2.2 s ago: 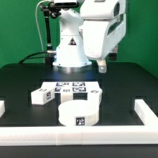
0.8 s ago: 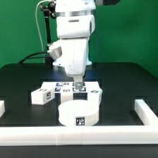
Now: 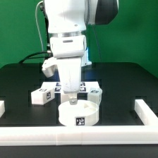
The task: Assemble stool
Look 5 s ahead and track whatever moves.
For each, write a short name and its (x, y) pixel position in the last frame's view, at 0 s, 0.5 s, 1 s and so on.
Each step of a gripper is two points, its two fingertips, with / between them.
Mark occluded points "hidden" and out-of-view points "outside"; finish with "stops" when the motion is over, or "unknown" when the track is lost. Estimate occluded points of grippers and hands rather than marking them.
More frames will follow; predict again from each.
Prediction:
round white stool seat: (79, 113) (79, 113) (78, 113) (77, 113) (81, 114) (97, 116) (114, 119) (120, 121) stops
gripper: (73, 103)/(73, 93) (78, 107)/(77, 97) (75, 112)/(74, 102) (74, 111)/(74, 106) (74, 111)/(74, 106) (86, 112)/(85, 107) (110, 117)/(108, 112) (120, 119)/(118, 114) (120, 122)/(116, 111) (116, 100)/(115, 92) (91, 91)/(95, 85)

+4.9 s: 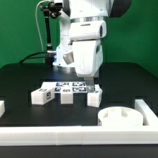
gripper: (92, 91)/(95, 85) (89, 91)/(96, 85) (78, 94)/(97, 89) (77, 92)/(101, 89) (78, 90)/(102, 89) (78, 92)/(100, 92) (76, 93)/(98, 93) (80, 92)/(102, 92) (82, 93)/(104, 92) (84, 94)/(105, 95) (85, 98)/(106, 98)

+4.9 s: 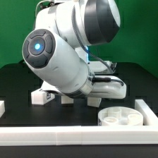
white stool leg: (95, 96) (95, 96) (96, 96) (99, 85) (103, 70) (102, 68) (103, 70) (106, 75) (108, 78) (117, 81) (126, 85)
gripper: (85, 97)/(106, 98) (85, 100)/(106, 100) (91, 100)/(102, 100) (93, 90)/(105, 90) (97, 73)/(109, 72) (95, 74)/(108, 71) (96, 72)/(110, 69) (100, 74)/(114, 72) (99, 77)/(114, 75) (112, 79)/(126, 77) (122, 82)/(137, 80)

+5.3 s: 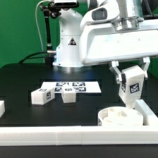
white stool leg: (132, 86) (133, 90) (134, 93) (136, 95) (138, 96) (137, 97) (139, 100) (141, 101) stops
gripper: (125, 82)/(139, 80) (130, 86)/(144, 84) (128, 87)/(142, 85) (128, 89)/(142, 88) (132, 90)/(145, 88) (130, 91)/(143, 89) (133, 94)/(146, 92) (134, 96)/(147, 94) (129, 96)/(153, 94) (131, 86)/(157, 84) (128, 81)/(156, 79)

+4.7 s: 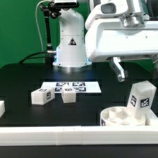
white stool leg: (141, 101) (141, 101) (141, 101) (141, 101) (141, 101) (141, 101) (141, 101) (142, 101) (142, 101) (141, 103) (140, 104)
gripper: (128, 80)/(156, 78) (130, 83)/(157, 80) (135, 83)/outside (134, 88)/(157, 80) (138, 90)/(151, 81) (141, 92)/(141, 82) (146, 96)/(132, 87) (145, 98)/(130, 88) (140, 95)/(133, 90) (136, 96)/(135, 90) (130, 97)/(136, 91)

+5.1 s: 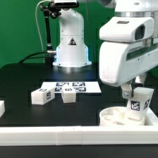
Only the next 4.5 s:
gripper: (130, 96)/(137, 92) (127, 96)/(139, 93) (130, 96)/(146, 95) (133, 95)/(149, 96) (135, 95)/(149, 97) (140, 94)/(150, 97) (139, 93)/(150, 97) (135, 87)/(156, 91) (131, 87)/outside (129, 86)/outside

